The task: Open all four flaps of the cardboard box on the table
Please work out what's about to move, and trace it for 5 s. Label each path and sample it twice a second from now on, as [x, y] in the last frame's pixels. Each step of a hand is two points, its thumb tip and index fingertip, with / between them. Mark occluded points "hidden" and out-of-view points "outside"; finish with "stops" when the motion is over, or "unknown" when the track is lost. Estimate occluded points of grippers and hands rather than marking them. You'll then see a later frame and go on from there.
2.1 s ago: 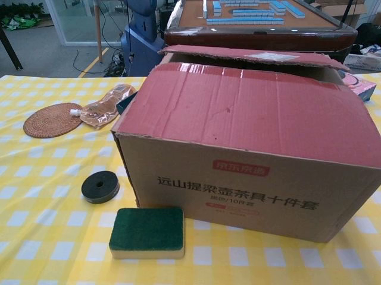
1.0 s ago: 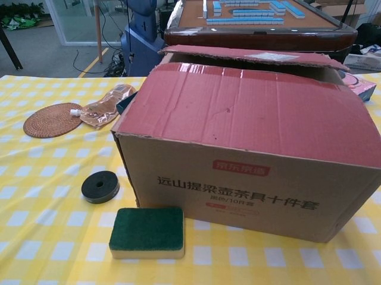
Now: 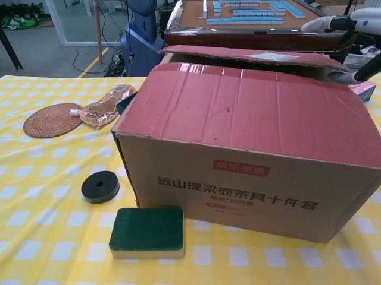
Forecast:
cardboard box with red flaps: [247, 139] [247, 122] [247, 122] [247, 131] [247, 139] [247, 139] [247, 137] [247, 128] [247, 116] [243, 113] [239, 127]
right robot hand: [329, 75]/[302, 29] [323, 12]/[305, 0] [324, 0]/[310, 0] outside [358, 13]/[304, 39] [338, 45]/[296, 75] [345, 35]/[299, 66] [370, 7]/[310, 37] outside outside [364, 78]/[350, 49]

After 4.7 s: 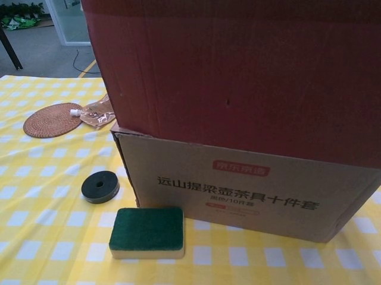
cardboard box with red flaps: [241, 113] [238, 137] [243, 172] [243, 172] [243, 172] [243, 172] [243, 172] [243, 172] [243, 172] [242, 172] [239, 171]
left robot hand: outside outside outside [0, 45]/[7, 45] [108, 56]/[136, 63] [193, 78]/[221, 88] [233, 94]/[251, 100] [250, 109]/[261, 110] [249, 121]/[246, 119] [244, 115]/[239, 113] [227, 84]/[222, 86]
right robot hand: outside [364, 78]/[350, 49] [380, 56]/[367, 39] outside outside outside outside outside outside outside outside

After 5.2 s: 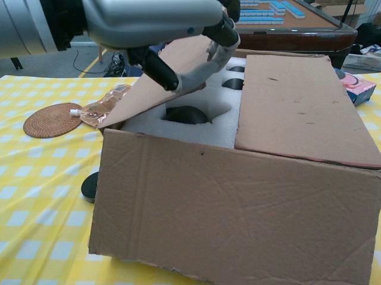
cardboard box with red flaps: [238, 170] [228, 167] [220, 157] [209, 151] [210, 154] [215, 160] [215, 160] [215, 160] [215, 160] [216, 160] [220, 160]
left robot hand: [216, 65]/[213, 69] [176, 21]/[177, 37] [135, 0]/[145, 14] [101, 0]/[112, 5] [80, 0]/[92, 0] outside [0, 6]/[10, 14] outside outside outside outside
right robot hand: outside outside outside outside outside outside [360, 1]/[294, 36] [244, 33]/[212, 69] [239, 47]/[214, 83] [247, 49]/[223, 86] [266, 26]/[237, 69]

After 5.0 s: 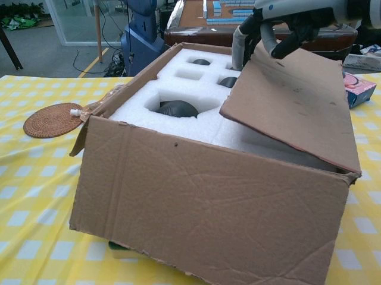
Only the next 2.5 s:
cardboard box with red flaps: [220, 160] [226, 159] [230, 156] [229, 159] [227, 162] [227, 162]
right robot hand: [266, 26]/[237, 69] [295, 0]/[265, 20] outside outside outside outside

